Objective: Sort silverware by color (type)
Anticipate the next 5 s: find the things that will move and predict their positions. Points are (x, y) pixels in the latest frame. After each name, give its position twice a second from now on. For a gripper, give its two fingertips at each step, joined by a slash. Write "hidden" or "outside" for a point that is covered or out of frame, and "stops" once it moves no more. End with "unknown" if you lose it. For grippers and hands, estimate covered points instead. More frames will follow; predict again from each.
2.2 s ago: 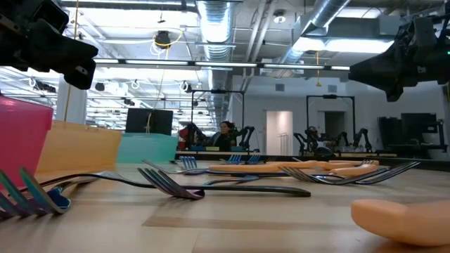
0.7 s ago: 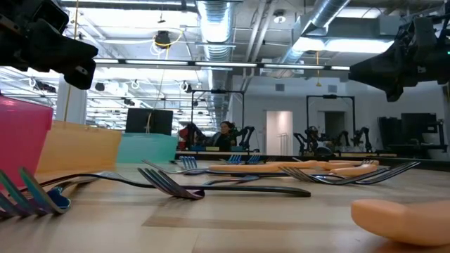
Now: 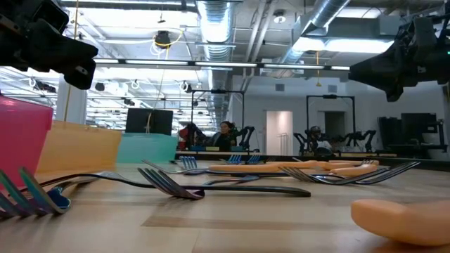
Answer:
robot's right gripper: (348, 74)/(348, 80) (348, 74)/(348, 80) (348, 74)/(348, 80) (348, 74)/(348, 80) (348, 74)/(348, 80) (348, 74)/(348, 80) (348, 74)/(348, 80) (348, 74)/(348, 80) (348, 74)/(348, 80) (348, 72)/(347, 78) (348, 59)/(347, 69)

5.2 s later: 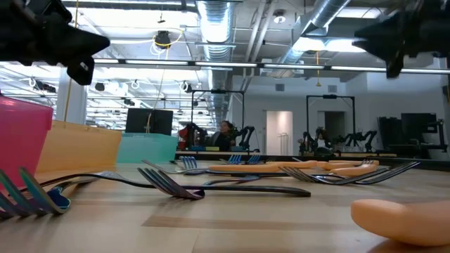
robot's left gripper: (108, 42)/(108, 42) (116, 47)/(116, 47) (118, 66)/(118, 66) (118, 70)/(118, 70) (117, 72)/(117, 72) (117, 72)/(117, 72) (116, 73)/(116, 73) (117, 30)/(113, 17) (126, 7)/outside (136, 9)/outside (135, 13)/outside
robot's right gripper: (352, 33)/(351, 42) (343, 34)/(343, 37) (314, 68)/(311, 70) (309, 85)/(306, 86) (308, 91)/(305, 92) (305, 114)/(300, 114) (303, 112)/(298, 112) (307, 110)/(299, 112) (296, 131)/(289, 130) (286, 155)/(278, 151) (290, 171)/(283, 166)

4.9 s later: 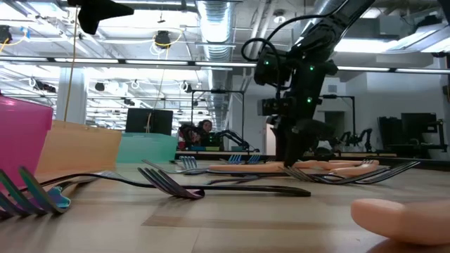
fork with orange handle: (285, 164) (287, 164) (274, 130) (221, 77) (157, 31) (98, 26) (63, 34) (53, 48) (51, 61) (51, 72) (68, 79)
robot's left gripper: (135, 13)/outside (135, 13)/outside (135, 14)/outside (132, 18)/(137, 5) (129, 11)/outside (119, 4)/outside (116, 4)/outside (116, 6)/outside stops
robot's right gripper: (288, 170)/(281, 165) (291, 170)/(288, 169) (276, 134)/(275, 133) (211, 68)/(211, 69) (154, 33)/(155, 35) (96, 29)/(98, 31) (61, 39)/(64, 40) (63, 63)/(65, 61) (64, 75)/(66, 72) (69, 87)/(70, 83) (68, 72)/(71, 70)

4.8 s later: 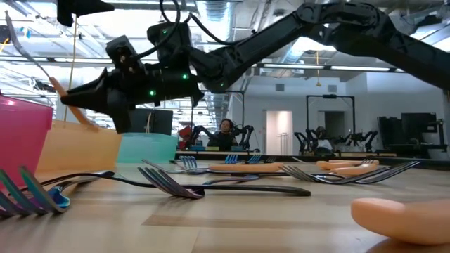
fork with orange handle: (51, 78) (86, 80) (121, 82) (166, 49) (134, 8) (127, 4) (129, 6) (122, 13) (111, 54) (79, 74) (66, 83)
robot's left gripper: (116, 9)/outside (118, 12)/(122, 1) (117, 24)/(120, 17) (120, 19)/(124, 11) (125, 9)/outside outside outside (127, 10)/(127, 9) (123, 50)/(124, 49) (91, 78)/(93, 77) (66, 89)/(69, 89)
robot's right gripper: (69, 97)/(70, 94) (71, 67)/(73, 64) (126, 77)/(127, 75) (165, 49)/(167, 51) (135, 6)/(136, 8) outside outside/(128, 3) (163, 17)/(164, 19) outside/(229, 0) outside outside/(256, 0)

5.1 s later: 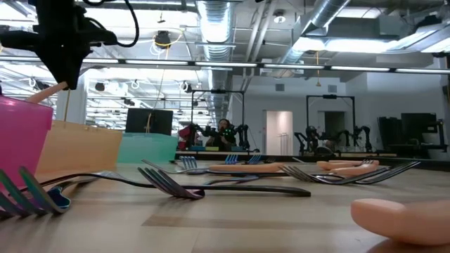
fork with orange handle: (64, 84) (56, 112) hidden hidden hidden hidden hidden hidden hidden hidden hidden
robot's left gripper: (69, 90)/(71, 90) (60, 118)/(62, 118) (53, 141)/(55, 141) (51, 149)/(53, 149) (59, 149)/(63, 149) (64, 149)/(71, 148) (83, 131)/(91, 128) (162, 51)/(165, 45) outside outside outside
robot's right gripper: outside/(256, 1) outside/(256, 1) outside/(256, 1) outside/(256, 1) outside/(257, 1) outside/(257, 2) outside outside/(272, 0) (273, 47)/(268, 53) (231, 97)/(223, 95) (217, 139)/(206, 134)

